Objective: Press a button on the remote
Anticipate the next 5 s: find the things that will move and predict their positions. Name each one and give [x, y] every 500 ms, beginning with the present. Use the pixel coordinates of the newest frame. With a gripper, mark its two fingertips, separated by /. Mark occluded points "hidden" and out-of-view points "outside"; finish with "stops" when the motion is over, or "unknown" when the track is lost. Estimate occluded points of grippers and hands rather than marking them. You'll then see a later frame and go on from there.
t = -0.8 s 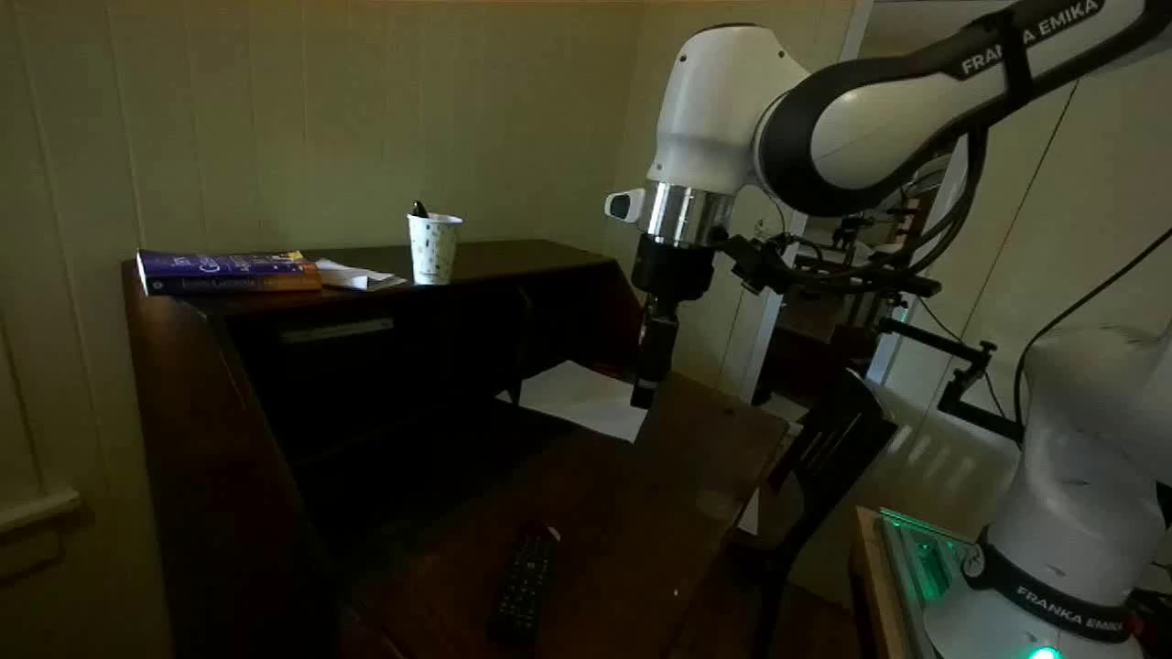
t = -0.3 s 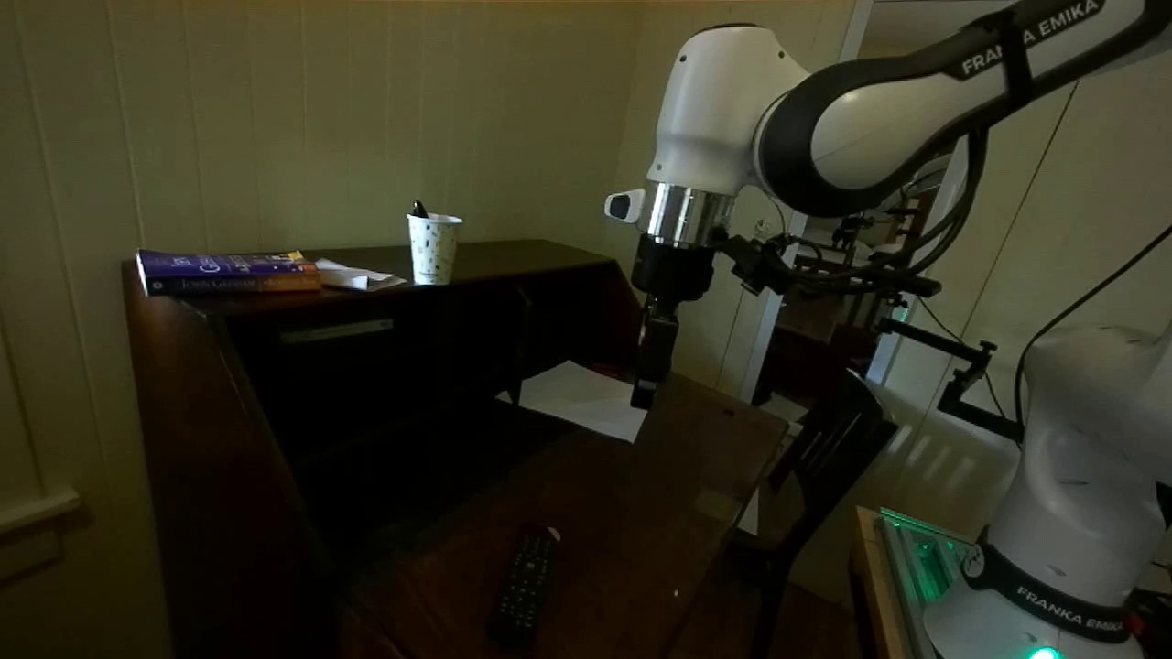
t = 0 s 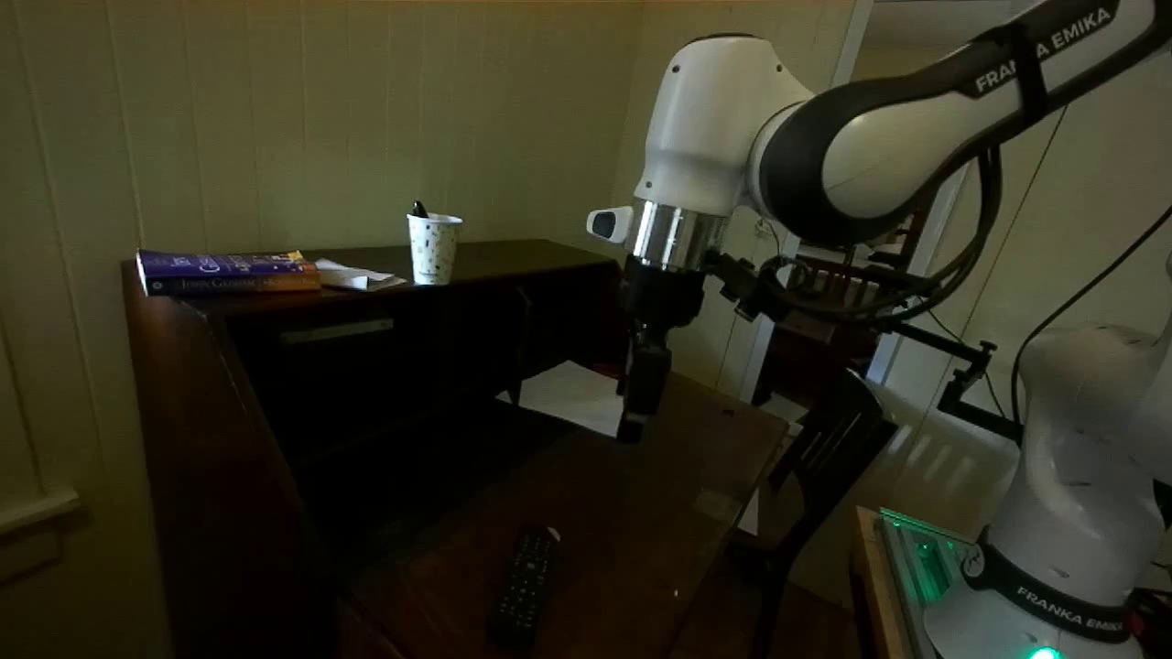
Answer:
gripper: [624, 393]/[625, 434] [580, 500]/[591, 568] [564, 504]/[574, 569] [536, 544]/[538, 574] [528, 588]/[528, 589] [505, 606]/[505, 606] [493, 604]/[493, 605] [487, 614]/[487, 614] stops

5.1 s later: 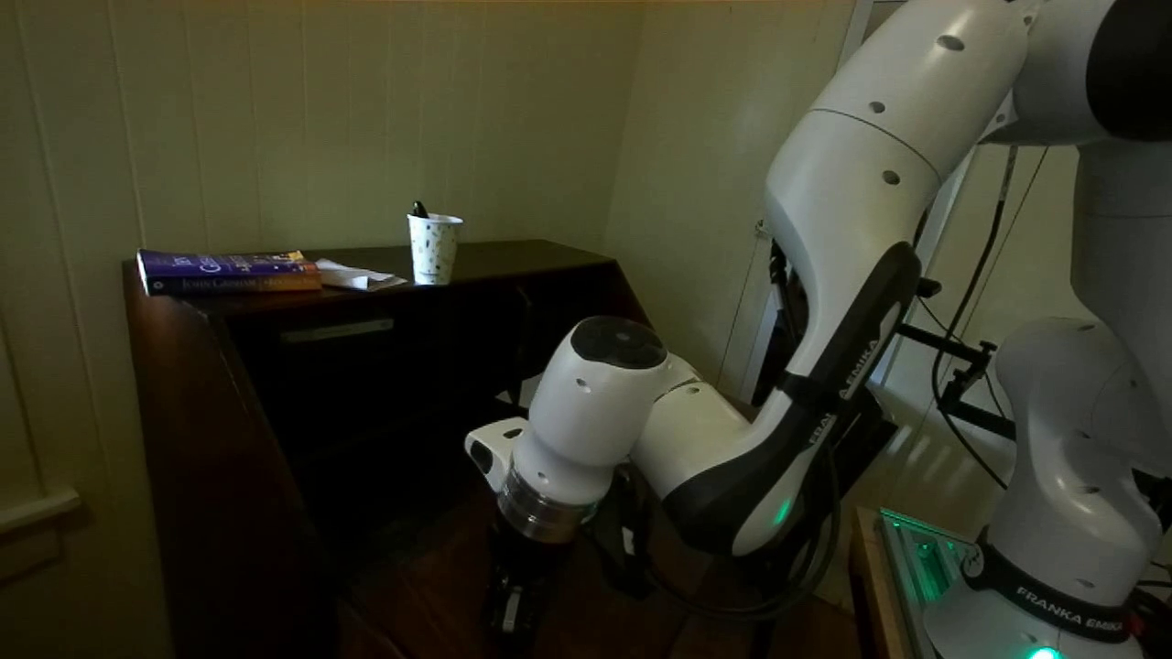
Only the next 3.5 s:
gripper: [486, 619]/[486, 620] [490, 614]/[490, 615] [498, 617]/[498, 618] [501, 620]/[501, 621] [504, 640]/[504, 640] [507, 631]/[507, 631] [528, 600]/[528, 601] [576, 503]/[576, 528]

